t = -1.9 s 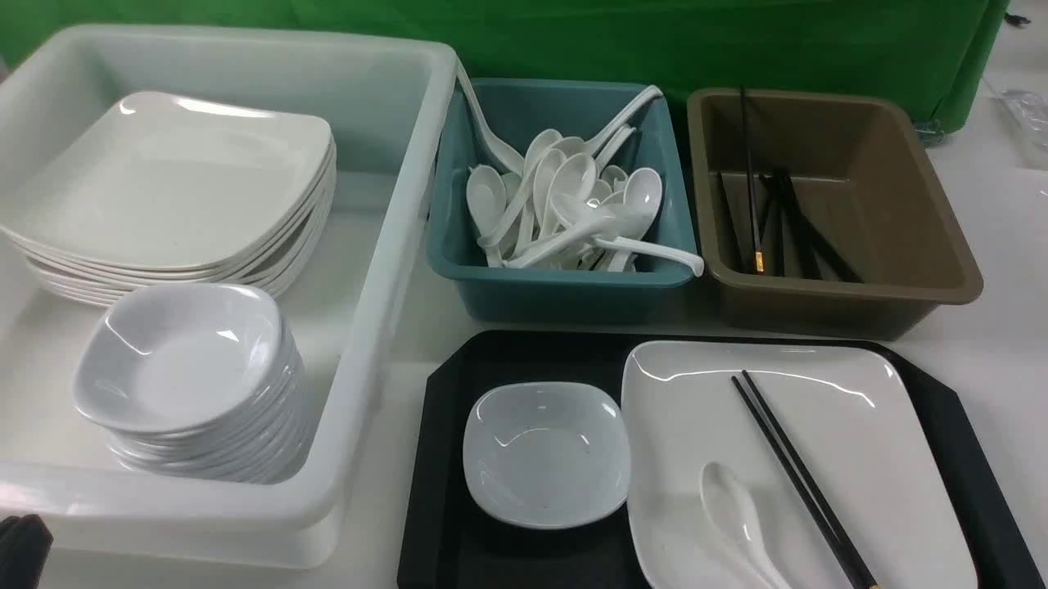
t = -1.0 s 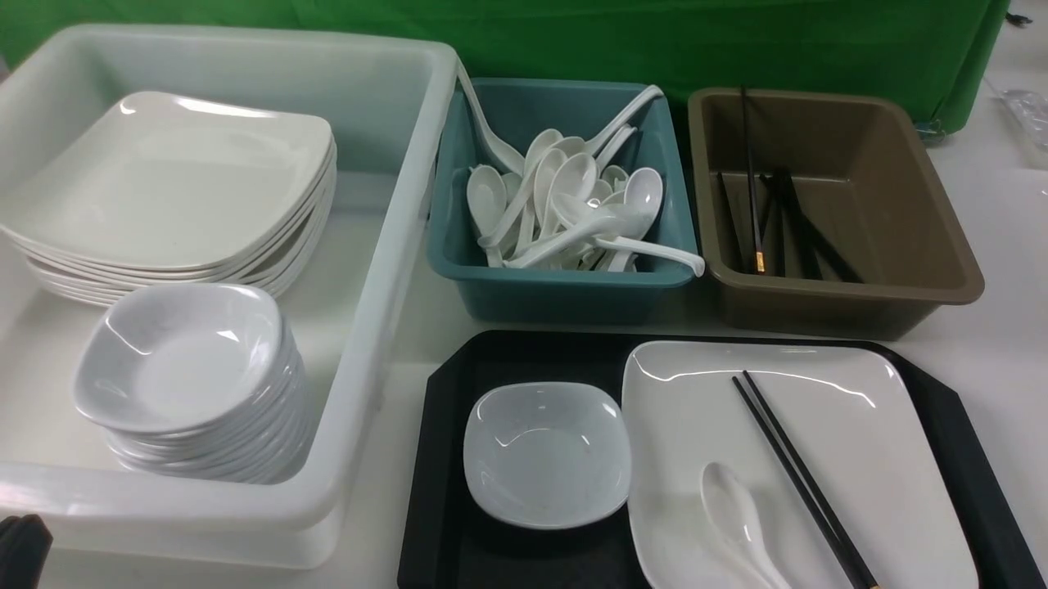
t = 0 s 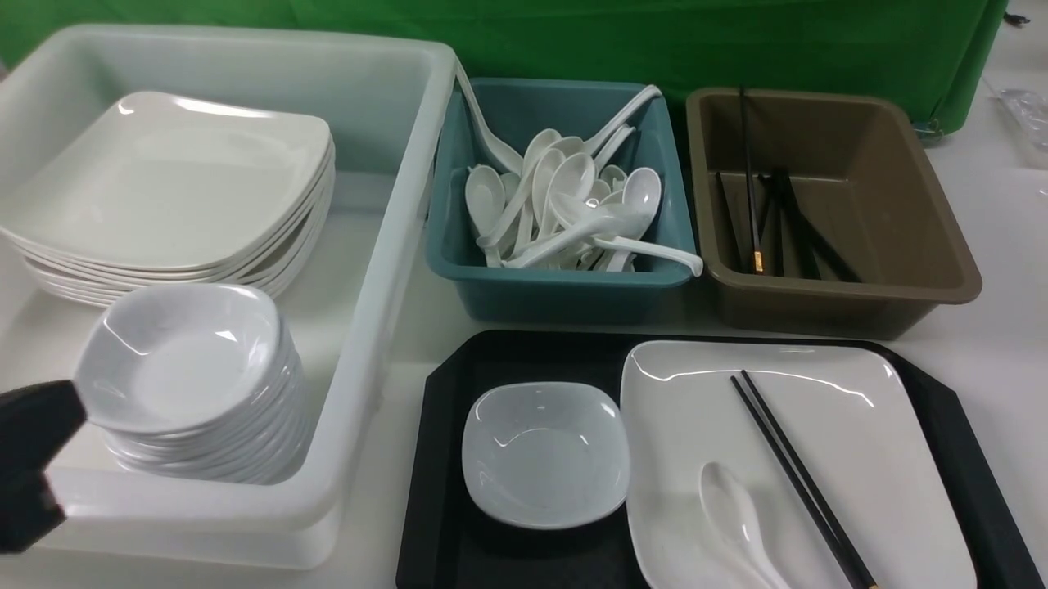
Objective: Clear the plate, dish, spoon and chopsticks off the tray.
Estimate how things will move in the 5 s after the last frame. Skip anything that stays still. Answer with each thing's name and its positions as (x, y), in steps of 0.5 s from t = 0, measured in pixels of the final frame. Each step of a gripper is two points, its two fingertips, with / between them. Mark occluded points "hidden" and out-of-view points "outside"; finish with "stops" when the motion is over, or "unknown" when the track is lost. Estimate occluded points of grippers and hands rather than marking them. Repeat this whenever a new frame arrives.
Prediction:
black chopsticks: (807, 488) (807, 488) (807, 488) (807, 488) (807, 488) (806, 488) (843, 244) (848, 116) (806, 160) (765, 203) (748, 221)
robot's left gripper: (66, 404)/(70, 404) (332, 418)/(335, 420) (339, 416)/(341, 417) (310, 409)/(313, 411) (293, 428)/(295, 431) (293, 428)/(295, 431) (283, 382)/(286, 385) (271, 343)/(273, 345) (266, 333)/(269, 335) (267, 334)/(269, 336) (271, 344)/(273, 346)
robot's right gripper: outside outside outside (907, 550)/(930, 540) (811, 564)/(859, 546) (828, 559)/(849, 549) (831, 384)/(849, 376) (824, 134)/(849, 134) (858, 249)/(899, 242) (773, 558)/(822, 536) (747, 569)/(792, 553)

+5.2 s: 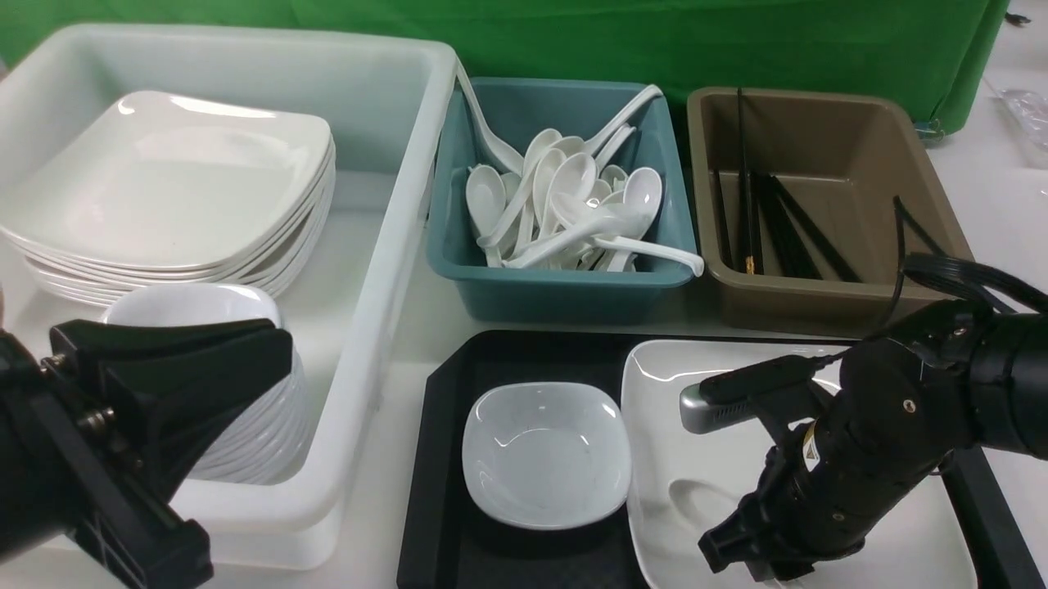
white soup spoon: (730, 530) (680, 304) (596, 155) (612, 172) stops
large white square plate: (792, 479) (792, 479) (792, 479) (792, 479) (792, 479) (792, 479) (816, 468) (802, 447) (573, 301) (218, 80) (133, 103)
robot's left gripper: (272, 348)/(275, 350) (271, 347)/(274, 349) (264, 356)/(267, 358) (267, 367)/(269, 370) (268, 370)/(270, 372) (268, 370)/(270, 373) (268, 370)/(270, 373) (268, 370)/(270, 373) (237, 380)/(240, 383) outside outside
robot's right gripper: (756, 564)/(778, 555) (667, 229)/(679, 225) (607, 134)/(656, 131) (733, 369)/(755, 355) outside/(724, 553) outside/(697, 541) (676, 579)/(696, 556) (763, 486)/(772, 477) (603, 314)/(613, 301) (252, 15)/outside (172, 166)/(170, 154)

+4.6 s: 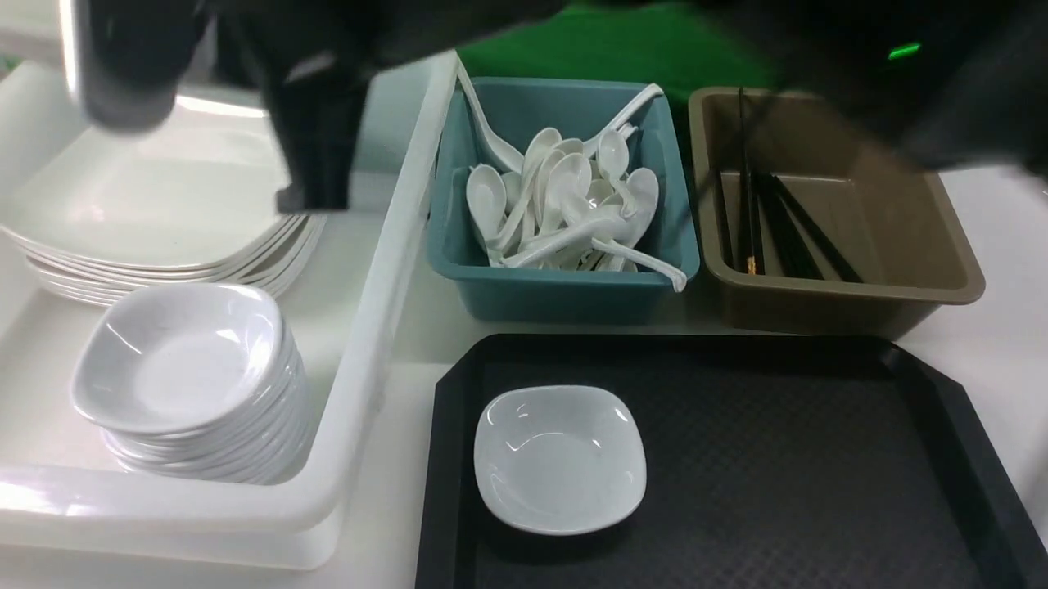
large white square plate: (139, 49) (131, 123) (134, 153) (143, 161) (153, 169) stops
small white dish: (558, 460) (558, 460) (558, 460) (558, 460) (558, 460) (558, 460) (558, 460) (558, 460) (566, 458) (465, 327) (293, 303)
robot's left gripper: outside outside outside outside outside (261, 546)/(263, 549) (571, 535)/(574, 541) (609, 463)/(649, 528) (613, 497)/(626, 514) (624, 374)/(627, 378) (225, 318)/(227, 321)
robot's right gripper: (185, 70)/(183, 54) (178, 185)/(177, 174) (221, 199)/(220, 190) (220, 215)/(220, 179) (273, 200)/(283, 161) outside (999, 432)/(1002, 430) outside outside outside (1012, 427)/(1016, 422)

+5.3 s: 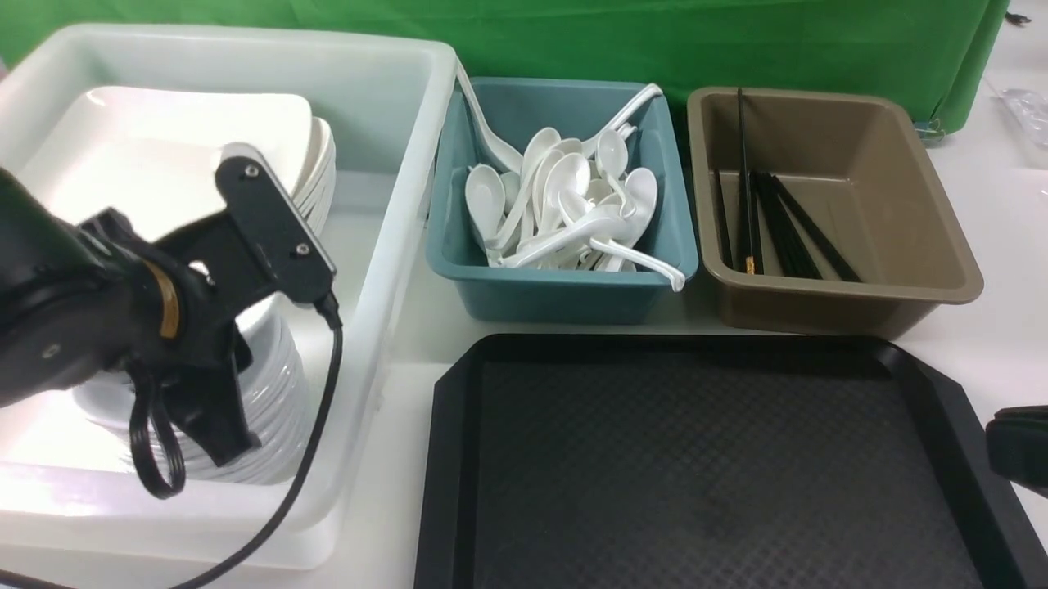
robot's left gripper: (219, 345)/(223, 353) (193, 379)/(255, 435) (173, 403)/(175, 404) (217, 517)/(218, 518) (229, 576)/(230, 577) (229, 580)/(231, 581) (229, 580)/(231, 581) (225, 573)/(227, 575) (13, 527)/(17, 527) stops
robot's right gripper: (997, 437)/(1004, 431) (996, 443)/(1005, 434) (992, 444)/(1006, 431) (994, 442)/(1014, 426) outside outside outside outside outside stops

